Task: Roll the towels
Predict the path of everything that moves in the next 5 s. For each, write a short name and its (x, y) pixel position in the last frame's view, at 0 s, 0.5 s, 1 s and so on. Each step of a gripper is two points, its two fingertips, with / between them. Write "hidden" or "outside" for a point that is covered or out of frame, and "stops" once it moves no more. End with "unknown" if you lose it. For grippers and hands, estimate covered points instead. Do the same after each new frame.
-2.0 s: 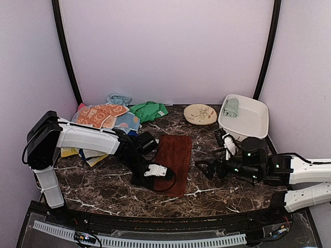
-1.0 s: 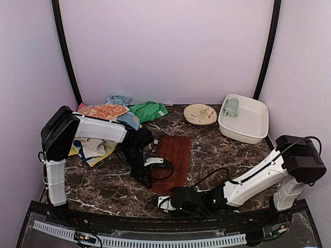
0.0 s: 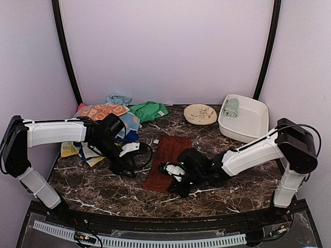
rust red towel: (169, 164) (170, 164) (170, 163) (170, 163) (170, 163) (171, 162) (171, 162) (171, 162) (171, 160) (171, 157) (172, 157)
robot's left gripper: (136, 168)/(135, 177) (153, 176)/(150, 187) (159, 178)/(158, 183) (157, 181)/(157, 183) (157, 181)/(157, 182) (157, 182)/(157, 182) (157, 182)/(157, 182) (156, 179)/(156, 182) (144, 165)/(143, 169) (150, 172)/(149, 179) (158, 166)/(156, 177)
robot's right gripper: (169, 191)/(169, 190) (173, 189)/(173, 189) (172, 189)/(172, 189) (171, 184)/(175, 185) (195, 150)/(209, 147) (184, 183)/(195, 166) (172, 198)/(171, 187) (169, 190)/(170, 184) (169, 184)/(170, 183) (173, 177)/(173, 177) (173, 177)/(173, 177)

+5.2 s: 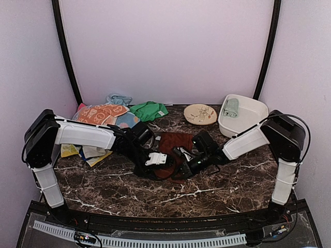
rust red towel: (172, 157) (170, 160) (167, 164) (166, 166) stops
robot's left gripper: (159, 169)/(156, 179) (160, 174)/(159, 176) (151, 187)/(150, 188) (148, 189)/(148, 190) (148, 189)/(148, 190) (148, 189)/(148, 189) (147, 183)/(147, 185) (133, 164)/(133, 170) (142, 174)/(140, 183) (154, 174)/(152, 184) (154, 176)/(152, 185)
robot's right gripper: (173, 178)/(173, 178) (173, 177)/(174, 177) (183, 164)/(195, 158) (192, 153)/(207, 143) (170, 206)/(171, 190) (161, 197)/(159, 188) (159, 190)/(159, 188) (160, 187)/(160, 186) (161, 184)/(161, 183) stops

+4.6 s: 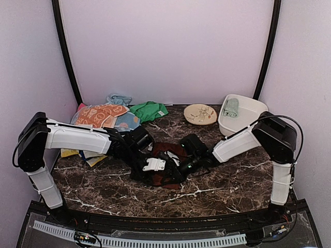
robot's left gripper: (154, 173)/(152, 182) (154, 175)/(152, 184) (155, 176)/(154, 183) (154, 178)/(154, 179) (149, 185)/(149, 186) (150, 186)/(150, 187) (150, 186)/(150, 186) (150, 185)/(150, 186) (144, 168)/(144, 170) (129, 159)/(129, 165) (145, 171)/(144, 178)
robot's right gripper: (162, 183)/(163, 182) (163, 182)/(163, 182) (163, 182)/(164, 182) (166, 180)/(169, 178) (187, 152)/(200, 144) (193, 159)/(209, 145) (169, 206)/(169, 189) (158, 193)/(157, 182) (157, 184)/(158, 181) (157, 181)/(158, 179) (161, 177)/(162, 177)

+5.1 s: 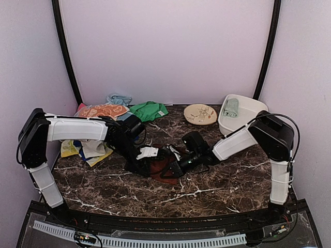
rust red towel: (164, 163) (164, 163) (167, 165) (169, 170) (171, 171) (171, 170) (172, 170) (170, 167) (169, 164) stops
robot's left gripper: (150, 170)/(148, 176) (153, 170)/(152, 176) (157, 174)/(157, 175) (149, 185)/(149, 186) (157, 183)/(157, 184) (158, 182)/(158, 182) (158, 180)/(158, 181) (156, 176)/(158, 177) (137, 148)/(139, 154) (143, 157)/(142, 166) (160, 162)/(158, 171)
robot's right gripper: (162, 177)/(163, 177) (162, 177)/(163, 176) (168, 173)/(171, 172) (186, 156)/(195, 151) (182, 180)/(196, 159) (182, 185)/(192, 165) (170, 196)/(169, 185) (166, 181)/(167, 179) (166, 177)/(166, 175) (167, 173)/(168, 172) (169, 172)/(169, 172)

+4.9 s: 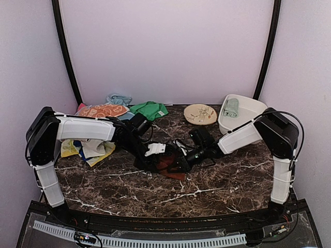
rust red towel: (170, 163) (170, 163) (170, 163) (170, 163) (170, 164) (170, 166) (167, 175) (165, 175) (165, 175) (165, 173) (165, 171)
robot's left gripper: (159, 162)/(157, 172) (161, 167)/(161, 169) (159, 164)/(158, 172) (160, 157)/(159, 169) (164, 163)/(163, 172) (164, 171)/(164, 172) (156, 181)/(156, 182) (154, 180)/(154, 180) (155, 179)/(156, 179) (156, 175)/(157, 177) (142, 143)/(144, 149)
robot's right gripper: (168, 172)/(169, 172) (169, 171)/(169, 171) (169, 172)/(169, 171) (169, 172)/(170, 172) (170, 173)/(170, 172) (172, 170)/(174, 169) (191, 144)/(206, 137) (187, 166)/(201, 146) (164, 199)/(164, 179) (160, 185)/(161, 176) (161, 179)/(162, 176)

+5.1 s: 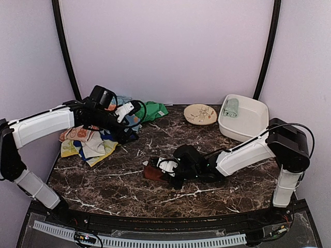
rust red towel: (165, 171) (166, 171) (166, 171) (167, 171) (172, 174) (173, 176) (174, 176) (174, 176) (172, 172) (168, 167) (166, 165)
robot's left gripper: (129, 124)/(139, 138) (144, 159)/(143, 178) (158, 164)/(155, 178) (161, 167)/(160, 174) (165, 171)/(165, 174) (167, 173)/(166, 176) (168, 174)/(168, 176) (168, 174)/(168, 177) (165, 170)/(165, 174) (139, 150)/(141, 158) (136, 154)/(138, 162)
robot's right gripper: (161, 178)/(162, 175) (165, 173)/(166, 172) (165, 174)/(166, 173) (166, 173)/(167, 173) (174, 168)/(178, 164) (196, 150)/(211, 141) (187, 181)/(198, 161) (176, 189)/(176, 173) (173, 180)/(174, 172) (169, 173)/(171, 168) (165, 171)/(168, 168)

